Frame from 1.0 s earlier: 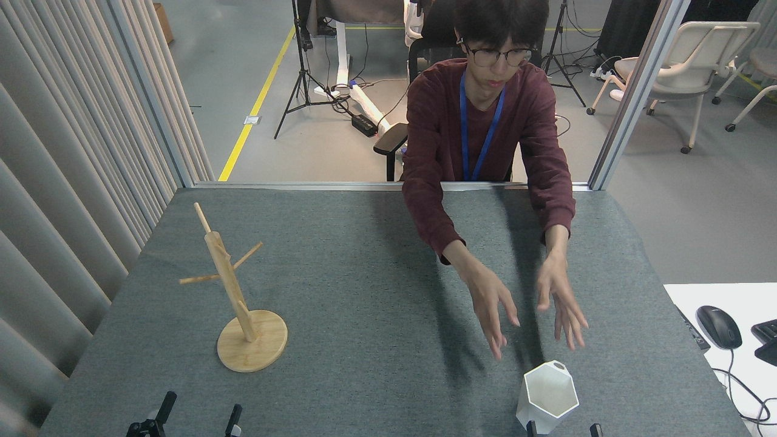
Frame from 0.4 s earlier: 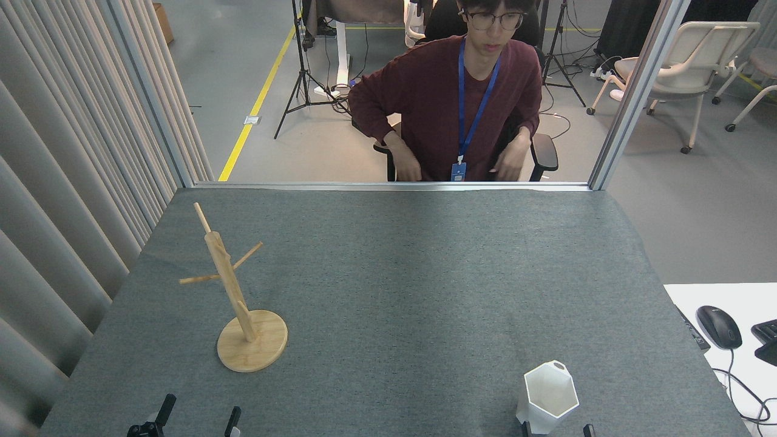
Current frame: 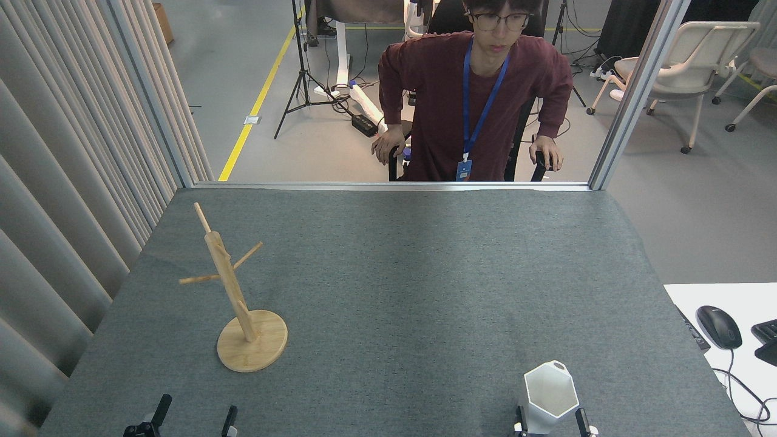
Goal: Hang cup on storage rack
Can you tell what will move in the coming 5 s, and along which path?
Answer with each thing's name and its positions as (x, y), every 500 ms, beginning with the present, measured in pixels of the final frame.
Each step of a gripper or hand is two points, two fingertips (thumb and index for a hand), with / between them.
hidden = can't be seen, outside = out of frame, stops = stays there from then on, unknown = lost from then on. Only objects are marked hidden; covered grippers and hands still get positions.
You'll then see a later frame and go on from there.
white hexagonal cup: (548, 398) (548, 398) (555, 387) (477, 338) (380, 341) (345, 366) (338, 385) (331, 395) stops
hand on the left: (399, 154)/(385, 164) (402, 153)/(392, 162) (403, 149)/(394, 156) (411, 160)/(404, 167) (427, 178)/(420, 189) (400, 174)/(394, 183) (394, 173)/(389, 183) (428, 180)/(422, 191) (440, 180)/(434, 192) (421, 178)/(414, 188) (392, 177)/(384, 184)
hand on the right: (533, 160)/(548, 169) (534, 152)/(549, 159) (535, 152)/(550, 160) (531, 167)/(543, 174) (482, 175)/(486, 186) (467, 167)/(465, 178) (481, 176)/(479, 183) (494, 182)/(495, 191) (488, 182)/(492, 192) (479, 178)/(482, 188) (467, 177)/(467, 186)
robot's left gripper: (171, 393)/(233, 403) (169, 393)/(230, 402) (169, 392)/(231, 402) (271, 379)/(325, 402) (319, 391)/(369, 423) (322, 395)/(372, 427) (321, 383)/(370, 414) (321, 379)/(371, 410) (346, 380)/(359, 388) (344, 379)/(359, 389) (345, 385)/(360, 396)
robot's right gripper: (575, 408)/(520, 407) (575, 402)/(520, 402) (559, 386)/(529, 386) (508, 310)/(476, 312) (392, 329)/(359, 342) (353, 358)/(320, 377) (349, 375)/(317, 395) (337, 389)/(304, 411) (341, 393)/(304, 418) (358, 390)/(302, 427) (358, 365)/(293, 402)

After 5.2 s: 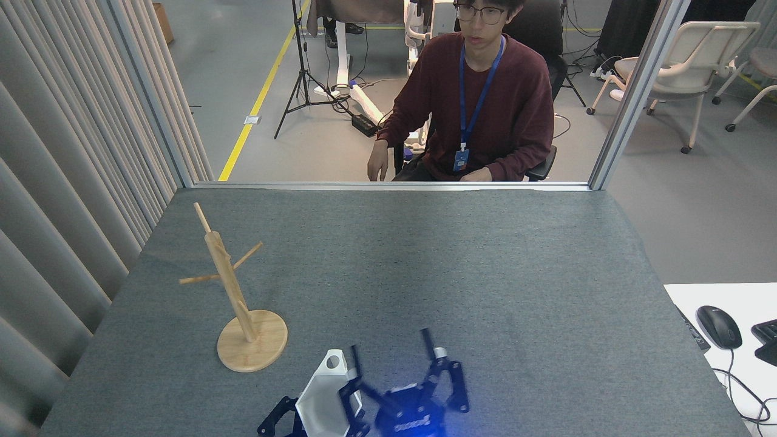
white hexagonal cup: (330, 399) (206, 385) (163, 362) (145, 340) (153, 324) (168, 314) (186, 306) (201, 302) (201, 305) (203, 302) (213, 309)
hand on the left: (384, 177)/(375, 182) (387, 177)/(379, 186) (389, 177)/(380, 185) (390, 176)/(381, 185) (390, 176)/(381, 185) (389, 177)/(380, 185) (387, 177)/(378, 186) (386, 177)/(378, 186) (386, 177)/(378, 186) (385, 177)/(377, 185) (380, 153)/(372, 162)
hand on the right: (464, 177)/(463, 186) (469, 178)/(467, 187) (471, 178)/(470, 187) (472, 178)/(470, 187) (472, 178)/(471, 187) (472, 178)/(471, 187) (472, 178)/(471, 187) (471, 178)/(470, 187) (471, 178)/(470, 187) (471, 178)/(470, 187) (516, 177)/(522, 187)
robot's left gripper: (341, 384)/(356, 394) (217, 369)/(232, 373) (151, 344)/(166, 348) (133, 331)/(148, 334) (138, 309)/(153, 314) (158, 304)/(171, 310) (176, 291)/(188, 298) (172, 283)/(215, 309) (173, 284)/(216, 310) (169, 309)/(213, 334) (140, 353)/(199, 369)
robot's right gripper: (422, 327)/(356, 343) (540, 372)/(483, 373) (540, 378)/(483, 380) stops

